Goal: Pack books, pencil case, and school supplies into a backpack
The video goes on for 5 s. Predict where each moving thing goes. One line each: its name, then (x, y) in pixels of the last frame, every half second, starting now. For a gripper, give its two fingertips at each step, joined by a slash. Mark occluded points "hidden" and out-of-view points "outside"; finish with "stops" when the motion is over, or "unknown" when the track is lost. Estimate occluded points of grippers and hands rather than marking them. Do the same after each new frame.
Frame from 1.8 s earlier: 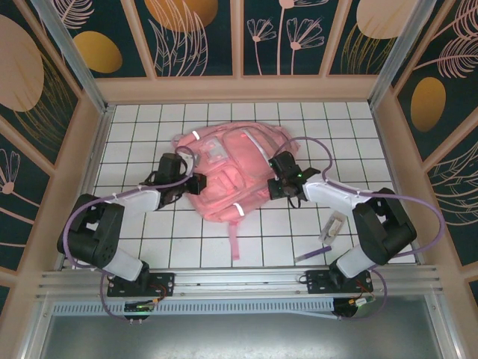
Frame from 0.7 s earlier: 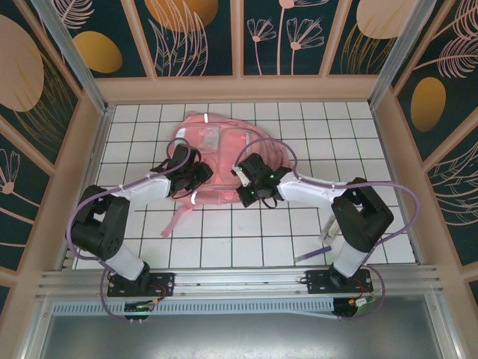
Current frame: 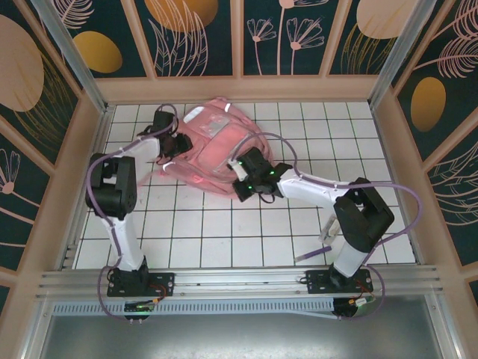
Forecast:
left gripper: (188, 143)/(189, 146) (182, 148)/(183, 151) (190, 162)/(191, 165) (185, 151)/(186, 154) (180, 141)/(181, 144) (186, 151)/(187, 154) (195, 167)/(196, 170) (195, 168)/(196, 171) (185, 153)/(185, 156) (188, 154)/(189, 158) (195, 170)/(195, 174)
right gripper: (235, 188)/(237, 191) (222, 192)/(223, 195) (230, 192)/(232, 195) (221, 190)/(223, 193) (212, 187)/(214, 190) (220, 183)/(222, 186) (232, 178)/(233, 181) (242, 167)/(243, 170) (233, 171)/(235, 174) (217, 183)/(219, 186) (222, 186)/(224, 189)

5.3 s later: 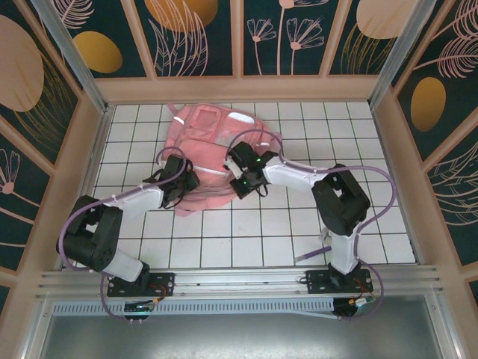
pink backpack: (217, 155) (216, 154) (207, 151) (206, 158) (209, 160) (215, 159) (219, 159) (219, 158) (220, 155) (222, 152) (222, 152)
left gripper: (195, 179)/(196, 182) (190, 180)/(190, 183) (190, 142)/(191, 147) (199, 163)/(200, 166) (205, 166)/(206, 170) (210, 157)/(210, 162) (215, 163)/(215, 168) (200, 177)/(200, 181) (197, 180)/(197, 184) (212, 173)/(212, 177) (228, 161)/(229, 164)
right gripper: (233, 185)/(235, 188) (246, 159)/(248, 162) (220, 174)/(222, 177) (222, 181)/(224, 184) (235, 175)/(236, 178) (255, 160)/(255, 164) (272, 152)/(273, 156) (268, 158)/(269, 162) (265, 154)/(265, 157) (270, 141)/(271, 144) (273, 146)/(273, 150)

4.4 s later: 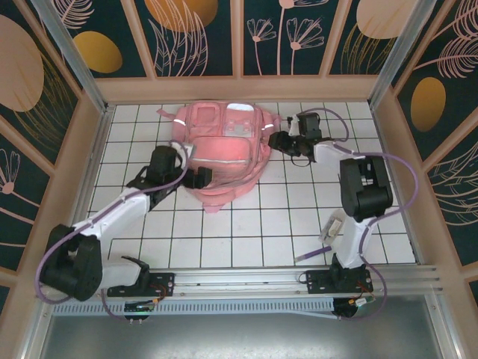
pink backpack: (223, 152) (222, 152) (222, 152) (220, 152) (219, 152) (218, 152) (214, 152) (212, 152) (214, 154) (216, 155) (217, 156)
left gripper: (208, 176)/(208, 179) (225, 163)/(226, 166) (242, 150)/(243, 153) (249, 143)/(250, 146) (244, 139)/(246, 142) (246, 145)/(248, 147) (244, 145)/(246, 147) (240, 141)/(243, 144) stops
right gripper: (270, 140)/(270, 143) (272, 145)/(273, 149) (275, 150)/(276, 154) (268, 155)/(269, 160) (265, 147)/(262, 159) (279, 138)/(273, 150) (270, 139)/(265, 154) (251, 145)/(249, 161) (247, 148)/(245, 161) (242, 151)/(241, 160) (241, 160)/(240, 163)

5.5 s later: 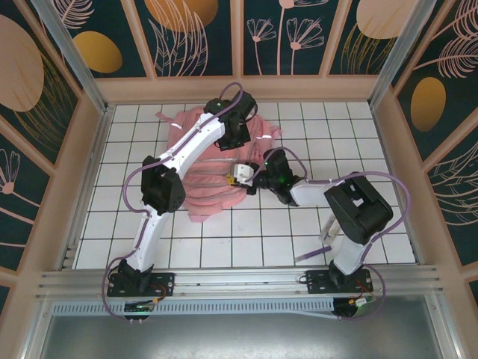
left gripper: (240, 142)/(242, 144) (242, 138)/(244, 139) (240, 136)/(243, 138) (240, 135)/(242, 136) (239, 134)/(241, 135) (238, 134)/(240, 135) (238, 134)/(241, 135) (240, 135)/(243, 136) (240, 135)/(243, 136) (235, 129)/(236, 133) (232, 147)/(232, 153)
right gripper: (228, 177)/(228, 180) (239, 188)/(238, 200) (251, 134)/(252, 141) (248, 143)/(249, 150) (245, 152)/(247, 158) (242, 150)/(246, 158) (242, 150)/(251, 160) (244, 150)/(253, 161) (242, 152)/(251, 160) (240, 153)/(245, 159) (239, 153)/(242, 156)

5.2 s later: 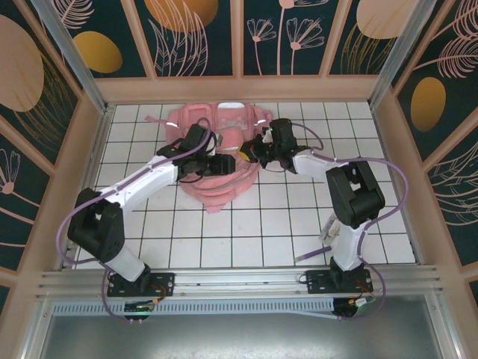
pink backpack: (217, 153) (217, 153) (229, 153) (241, 155) (244, 156) (239, 153) (239, 153) (238, 151) (237, 145) stops
small white and grey stapler: (332, 227) (332, 227) (332, 227) (332, 227) (332, 227) (332, 227) (332, 227) (332, 227) (332, 227) (329, 226) (315, 210)
left gripper: (232, 162)/(232, 168) (227, 166)/(227, 169) (212, 177)/(212, 180) (242, 177)/(240, 180) (240, 183)/(237, 190) (216, 177)/(213, 182) (239, 179)/(235, 183) (253, 178)/(251, 182) (254, 162)/(251, 165) (249, 150)/(246, 153) (247, 147)/(245, 150)
right gripper: (239, 152)/(241, 156) (239, 152)/(241, 156) (259, 148)/(261, 151) (270, 147)/(280, 162) (266, 158)/(269, 162) (261, 152)/(264, 156) (295, 143)/(303, 154) (333, 175)/(357, 206) (332, 185)/(354, 216) (325, 206)/(341, 225) (317, 194)/(328, 206)

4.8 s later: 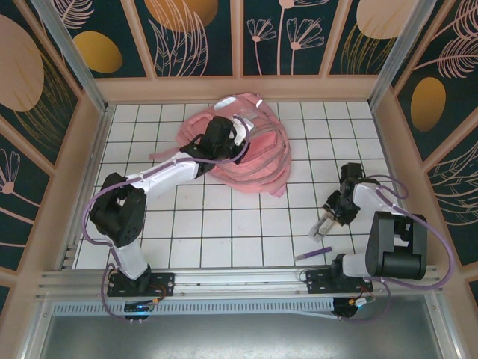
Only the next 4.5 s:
pink backpack: (237, 144) (237, 144) (240, 146) (243, 147) (243, 147) (243, 147) (243, 147) (244, 148) (246, 148) (248, 149)
small white and grey stapler: (323, 225) (303, 188) (278, 167) (258, 151) (258, 152) (257, 153) (257, 153) (258, 153) stops
left gripper: (246, 147)/(244, 150) (247, 147)/(245, 150) (250, 144)/(248, 147) (252, 141)/(251, 144) (254, 143)/(252, 146) (254, 145)/(253, 148) (254, 146)/(252, 149) (253, 143)/(252, 146) (252, 139)/(251, 142) (251, 135)/(250, 138)
right gripper: (325, 209)/(335, 221) (306, 171)/(317, 184) (288, 153)/(298, 170) (276, 139)/(288, 163) (301, 189)/(318, 213) (313, 227)/(329, 250) (316, 234)/(324, 246) (306, 211)/(311, 220) (287, 172)/(293, 187) (268, 133)/(276, 153)

